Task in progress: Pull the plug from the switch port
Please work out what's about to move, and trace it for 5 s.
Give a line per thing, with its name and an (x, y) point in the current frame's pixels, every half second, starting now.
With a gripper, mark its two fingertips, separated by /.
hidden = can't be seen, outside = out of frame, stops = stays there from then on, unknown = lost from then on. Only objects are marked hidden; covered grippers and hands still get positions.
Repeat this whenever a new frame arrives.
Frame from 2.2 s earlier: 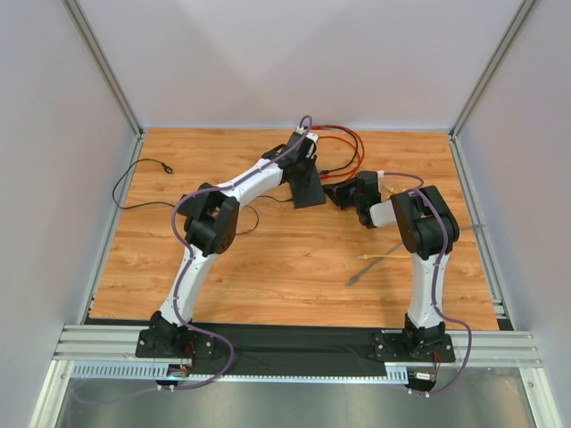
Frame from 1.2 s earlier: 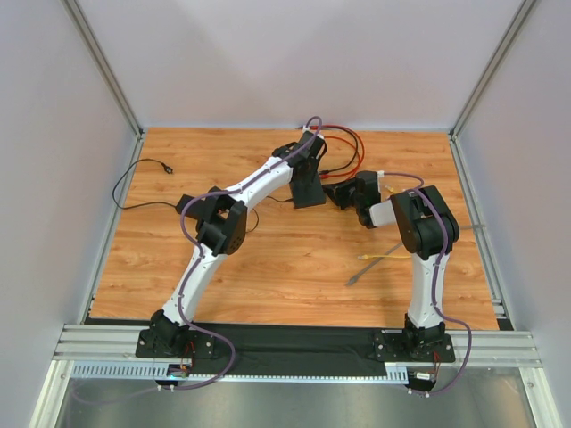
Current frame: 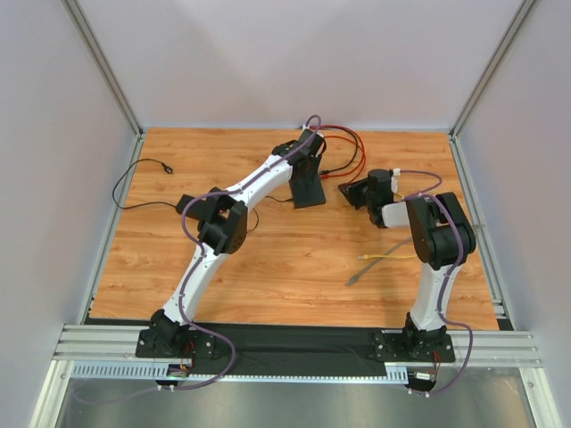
red ethernet cable: (352, 160) (353, 145) (412, 147) (419, 205) (405, 221) (395, 232) stops
robot's right gripper: (341, 186)/(342, 187) (352, 155)/(353, 156) (407, 158)/(407, 158) (413, 230)/(414, 231) (402, 260)/(403, 261) (396, 247)/(405, 256) (367, 169)/(372, 177) (343, 175)/(348, 181) (329, 178)/(334, 185) (326, 175)/(331, 182) (323, 176)/(327, 183)

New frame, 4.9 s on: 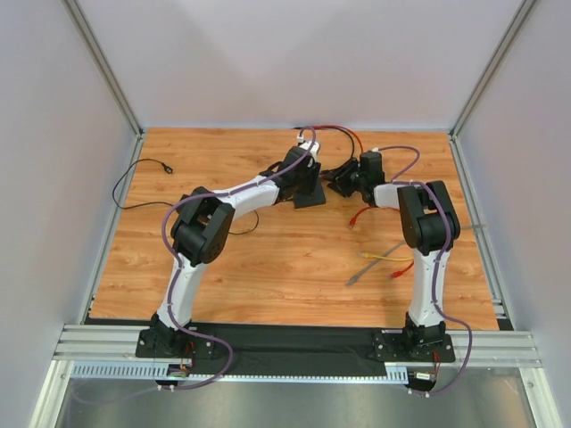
robot's right gripper: (324, 176)/(328, 183) (322, 176)/(324, 181) (322, 175)/(324, 180) (321, 175)/(323, 179) (322, 176)/(322, 178) (321, 176)/(322, 177) (322, 176)/(323, 178) (322, 176)/(323, 177) (323, 177)/(324, 178) (324, 177)/(324, 178) (337, 179)/(337, 180)

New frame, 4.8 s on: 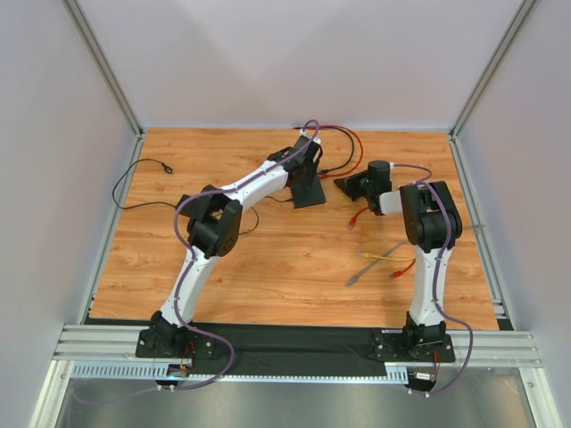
robot's right gripper: (336, 180)/(336, 180) (325, 177)/(327, 182) (322, 176)/(324, 181) (321, 174)/(323, 180) (321, 176)/(322, 178) (322, 177)/(323, 178) (328, 179)/(328, 179) (333, 183)/(333, 185) (347, 177)/(349, 183) (350, 170)/(352, 177) (349, 167)/(351, 172)

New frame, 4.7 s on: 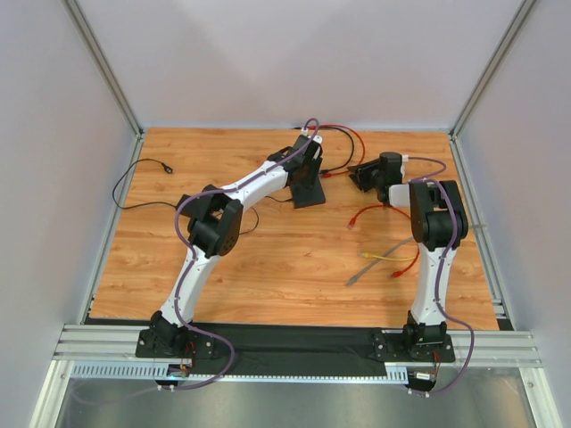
red ethernet cable: (344, 149) (344, 149) (344, 149) (347, 150) (359, 146) (371, 139) (387, 137) (419, 173) (400, 210) (390, 230) (390, 230)
robot's right gripper: (350, 168)/(351, 174) (349, 168)/(350, 172) (350, 170)/(350, 170) (353, 173)/(353, 173) (362, 166)/(362, 166) (373, 156)/(373, 156) (387, 152)/(387, 152) (420, 185)/(420, 185) (395, 252)/(395, 252) (384, 252)/(391, 264) (355, 162)/(365, 174)

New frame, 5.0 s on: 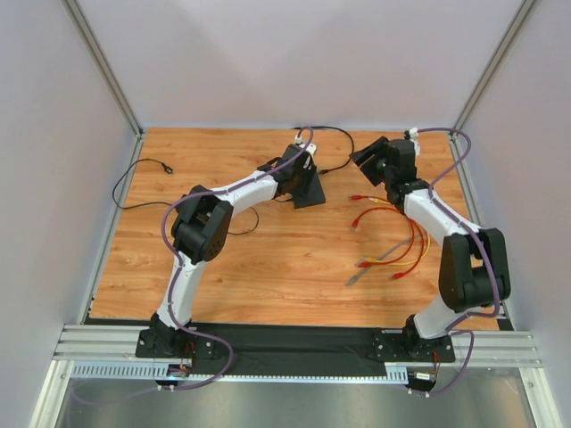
black ethernet cable: (334, 145) (334, 145) (334, 145) (334, 145) (334, 145) (334, 145) (334, 145) (334, 145) (336, 146) (353, 146) (381, 171)
robot's left gripper: (294, 186)/(307, 190) (291, 177)/(306, 181) (290, 175)/(305, 179) (293, 176)/(307, 179) (293, 176)/(307, 179) (293, 176)/(308, 179) (293, 176)/(308, 179) (294, 173)/(308, 176) (292, 172)/(307, 176) (292, 173)/(307, 177) (284, 183)/(299, 187)
robot's right gripper: (353, 155)/(362, 166) (335, 170)/(342, 181) (327, 168)/(332, 177) (321, 170)/(326, 178) (320, 170)/(323, 176) (320, 170)/(321, 174) (320, 171)/(321, 173) (321, 171)/(322, 172) (325, 171)/(325, 172) (341, 173)/(342, 174) (366, 178)/(367, 179)

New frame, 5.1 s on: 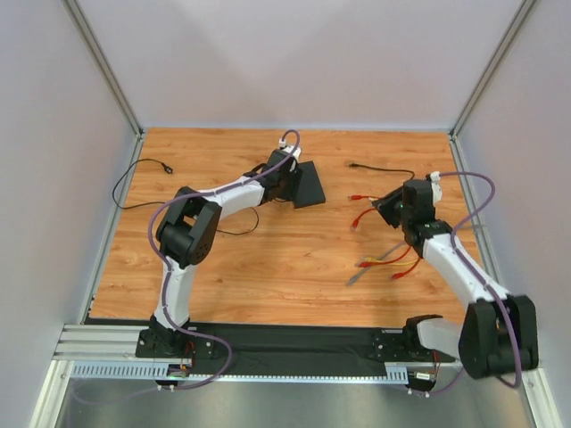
black ethernet cable: (390, 181) (399, 215) (393, 228) stops
robot's left gripper: (279, 188)/(294, 192) (268, 193)/(284, 196) (269, 197)/(283, 200) (268, 192)/(281, 194) (264, 187)/(278, 189) (266, 199)/(277, 198) (282, 178)/(294, 177) (284, 186)/(296, 185) (293, 182)/(304, 181) (287, 190)/(298, 188) (282, 200)/(291, 197)
robot's right gripper: (375, 203)/(375, 204) (385, 258)/(386, 259) (358, 265)/(368, 272) (324, 225)/(339, 232) (292, 149)/(305, 155) (308, 162)/(320, 168) (309, 171)/(321, 177) (313, 172)/(325, 178) (314, 177)/(325, 183) stops

